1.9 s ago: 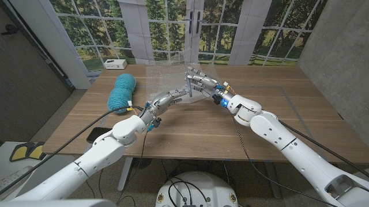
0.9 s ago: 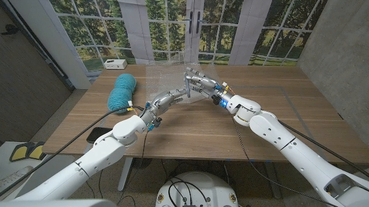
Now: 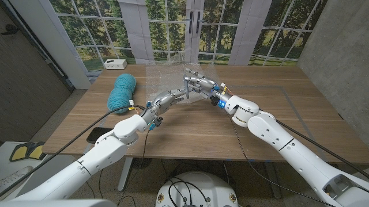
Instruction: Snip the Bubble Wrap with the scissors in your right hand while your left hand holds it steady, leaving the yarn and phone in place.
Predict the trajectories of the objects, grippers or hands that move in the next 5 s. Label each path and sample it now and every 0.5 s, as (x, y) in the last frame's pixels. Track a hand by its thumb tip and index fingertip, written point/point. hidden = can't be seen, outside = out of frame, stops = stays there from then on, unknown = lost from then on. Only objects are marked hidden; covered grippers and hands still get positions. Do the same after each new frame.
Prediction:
robot's right hand: (185, 78) (185, 78) (184, 80) (183, 80) (181, 82) (178, 83) (180, 82) (185, 80) (187, 78) (186, 79) (185, 81)

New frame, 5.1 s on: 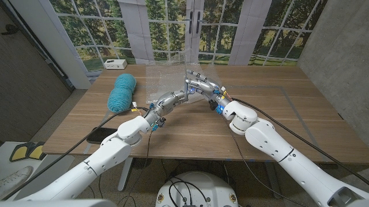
left robot hand: (194, 91)/(193, 91) (195, 92)/(194, 92) (196, 92)/(195, 93) (196, 93)/(195, 94) (196, 93)/(195, 94) (196, 93)/(195, 95) (195, 93)/(195, 95) (196, 94)/(195, 97) stops

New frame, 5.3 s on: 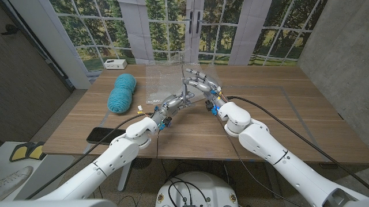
grey-handled scissors: (184, 85) (184, 84) (186, 83) (187, 82) (185, 81) (182, 82) (180, 84) (179, 86) (174, 89) (169, 93) (164, 95)
left robot hand: (194, 94)/(194, 98) (193, 94)/(194, 98) (193, 93)/(193, 97) (192, 92)/(192, 97) (191, 90)/(192, 95) (188, 89)/(190, 95) (185, 89)/(187, 98) (183, 90)/(185, 102) (178, 92)/(181, 103) (173, 93)/(177, 103) (166, 91)/(174, 103)
right robot hand: (183, 81)/(186, 70) (184, 80)/(187, 68) (186, 75)/(189, 68) (195, 66)/(193, 67) (205, 65)/(201, 69) (211, 65)/(206, 71) (212, 66)/(206, 73) (212, 67)/(206, 73) (213, 66)/(207, 72) stops

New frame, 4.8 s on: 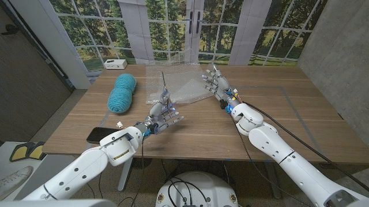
grey-handled scissors: (166, 95) (161, 95) (154, 93) (155, 93) (159, 95) (163, 98) (165, 100) (166, 101) (165, 101) (163, 102) (160, 104)
left robot hand: (169, 93)/(176, 103) (162, 89)/(171, 103) (157, 84)/(165, 101) (158, 83)/(171, 101) (163, 84)/(175, 104) (167, 85)/(179, 107) (168, 86)/(181, 109) (169, 87)/(181, 111) (168, 87)/(180, 112) (165, 87)/(179, 113) (162, 90)/(176, 114)
right robot hand: (213, 64)/(206, 71) (213, 64)/(205, 71) (212, 64)/(204, 70) (212, 64)/(204, 70) (212, 64)/(204, 71) (213, 64)/(205, 71) (213, 64)/(206, 71) (212, 65)/(207, 71) (210, 67)/(207, 71) (205, 68)/(204, 71) (198, 70)/(199, 72)

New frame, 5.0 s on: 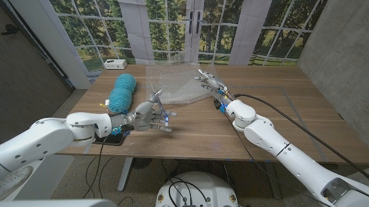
grey-handled scissors: (160, 104) (158, 107) (157, 109) (156, 110) stops
left robot hand: (162, 90)/(176, 114) (160, 93)/(175, 116) (158, 95)/(173, 118) (157, 96)/(172, 119) (156, 97)/(172, 121) stops
right robot hand: (198, 70)/(199, 72) (190, 74)/(192, 72) (182, 78)/(184, 72) (176, 81)/(178, 72) (170, 85)/(172, 72) (166, 88)/(169, 73) (165, 91)/(167, 74) (164, 94)/(163, 76) (164, 97)/(162, 79) (166, 100)/(163, 82) (168, 101)/(163, 83)

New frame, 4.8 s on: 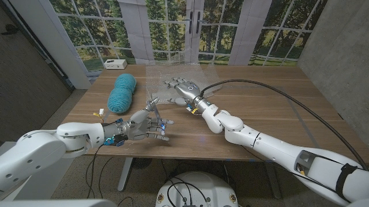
grey-handled scissors: (157, 112) (157, 113) (156, 113) (155, 113) (155, 113) (156, 113) (158, 112) (159, 112) (161, 111) (164, 110) (166, 110)
left robot hand: (158, 98)/(174, 122) (158, 99)/(174, 122) (157, 99)/(173, 123) (156, 99)/(172, 123) (156, 99)/(172, 124) (157, 99)/(173, 123) (159, 98)/(174, 122) (161, 98)/(176, 121) (163, 97)/(177, 121) (165, 97)/(179, 121) (168, 97)/(181, 121)
right robot hand: (168, 101)/(164, 82) (170, 102)/(162, 85) (171, 103)/(161, 87) (172, 102)/(161, 90) (174, 101)/(163, 90) (179, 98)/(170, 87) (185, 95)/(178, 84) (191, 92)/(185, 80) (192, 88)/(187, 76) (192, 85)/(188, 72) (192, 82)/(189, 69)

